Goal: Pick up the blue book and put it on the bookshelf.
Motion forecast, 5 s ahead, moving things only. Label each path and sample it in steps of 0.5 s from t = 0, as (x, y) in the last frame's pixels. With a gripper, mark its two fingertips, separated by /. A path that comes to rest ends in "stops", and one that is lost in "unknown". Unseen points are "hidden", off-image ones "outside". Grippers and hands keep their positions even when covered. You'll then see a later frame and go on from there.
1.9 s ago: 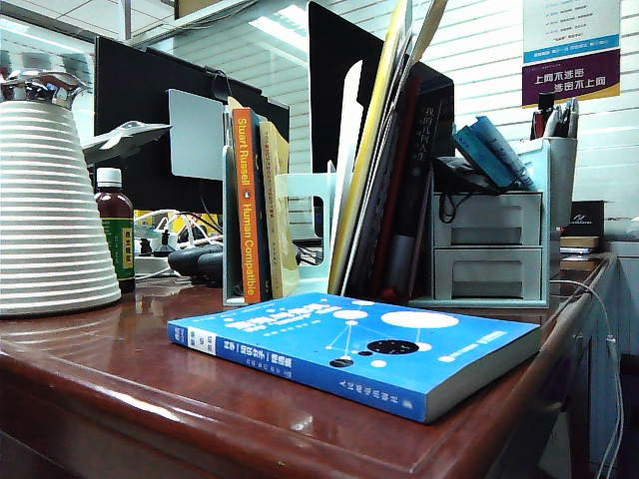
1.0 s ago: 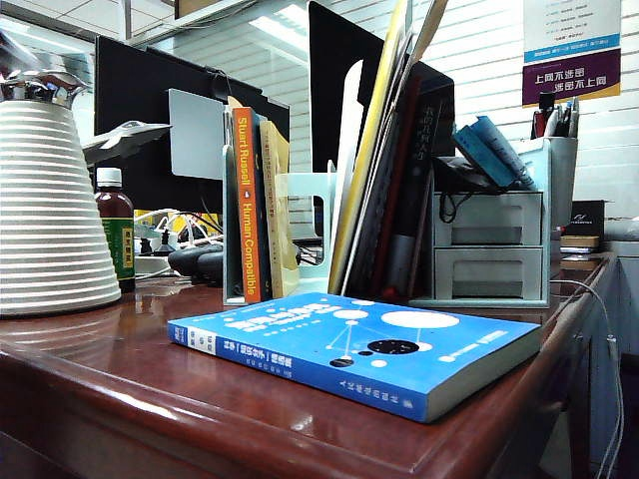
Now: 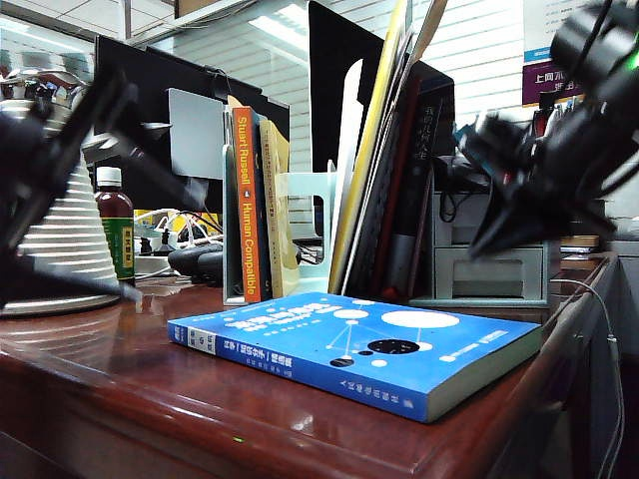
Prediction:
blue book: (353, 346) (353, 346) (353, 346) (355, 346) (333, 338) (328, 319) (333, 249) hidden hidden (242, 5) (269, 5)
robot's left gripper: (141, 295)/(196, 199) (136, 333)/(199, 236) (158, 358)/(226, 259) (217, 367)/(275, 266) (235, 338)/(274, 264) (253, 305)/(259, 294) (278, 211)/(281, 200) outside outside outside outside
robot's right gripper: (470, 258)/(470, 258) (454, 292)/(454, 292) (447, 326)/(447, 326) (437, 328)/(437, 328) (405, 330)/(405, 330) (406, 329)/(406, 329) (409, 275)/(409, 275) (441, 143)/(441, 143) (476, 15)/(476, 15) outside outside

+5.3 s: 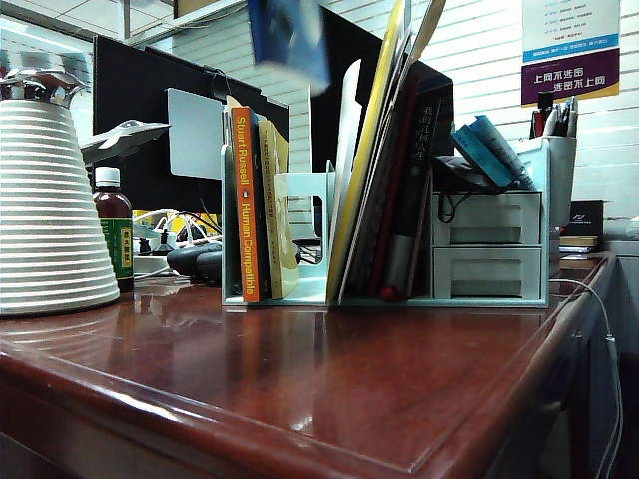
blue book: (283, 5) (288, 52) (294, 91) (303, 135) (299, 198) (294, 199) (292, 197) (292, 199) (293, 200) (301, 200) (304, 201)
robot's left gripper: outside (280, 11)/(286, 9) (293, 74)/(299, 73) (296, 82)/(313, 77) (301, 76)/(304, 75) (249, 8)/(277, 5) (266, 58)/(298, 52) (253, 139)/(283, 135) (268, 155)/(296, 150) (288, 156)/(295, 154) (226, 54)/(277, 53)

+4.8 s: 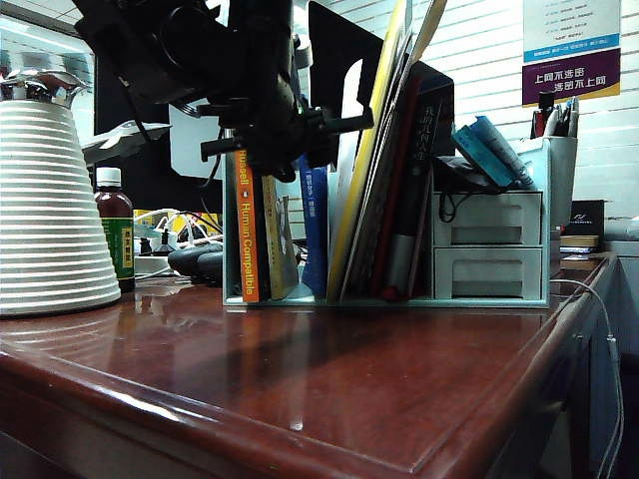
blue book: (312, 201) (297, 201) stops
robot's left gripper: (303, 162)/(318, 160) outside outside (67, 86)/(68, 86) (82, 157)/(83, 157) (73, 164)/(75, 164) outside outside outside stops
robot's right gripper: outside outside outside (546, 70)/(546, 70) (528, 143)/(528, 143) (534, 144)/(534, 144) (536, 146)/(536, 146) (538, 148)/(538, 148) (538, 148)/(538, 148) outside outside

